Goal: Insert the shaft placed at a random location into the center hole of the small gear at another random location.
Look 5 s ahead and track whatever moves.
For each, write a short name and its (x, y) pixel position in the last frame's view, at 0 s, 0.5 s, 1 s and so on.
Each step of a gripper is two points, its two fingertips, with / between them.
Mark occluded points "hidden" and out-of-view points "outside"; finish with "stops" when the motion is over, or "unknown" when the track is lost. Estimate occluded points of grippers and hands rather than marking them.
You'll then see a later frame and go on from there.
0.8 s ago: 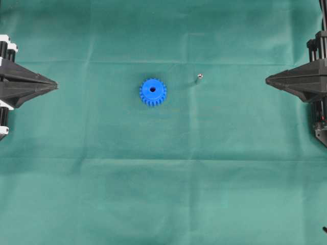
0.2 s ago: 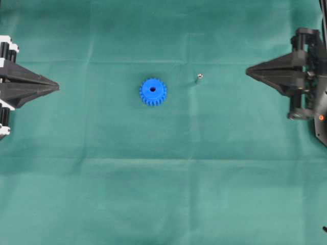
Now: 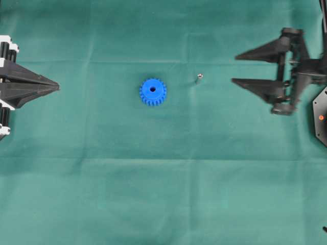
small metal shaft: (199, 79) (199, 79) (199, 79) (199, 79) (199, 78) (201, 75) (192, 73) (181, 75) hidden hidden hidden
robot's right gripper: (231, 85)/(234, 55) (200, 84)/(206, 56) (193, 87)/(199, 62) (192, 80)/(195, 67) (193, 76)/(194, 72) (197, 69)/(198, 65) (191, 68)/(192, 64) (162, 76)/(163, 72) (146, 80)/(147, 76) (147, 83)/(147, 79) (146, 83)/(146, 79)

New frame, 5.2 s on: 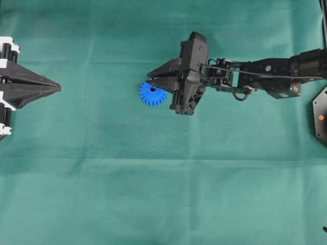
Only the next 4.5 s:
robot's right gripper: (145, 82)/(146, 78) (145, 80)/(145, 76) (144, 83)/(144, 79) (145, 86)/(145, 82) (145, 88)/(146, 84) (144, 90)/(145, 85) (142, 101)/(147, 76) (143, 94)/(147, 69) (151, 95)/(155, 69) unknown

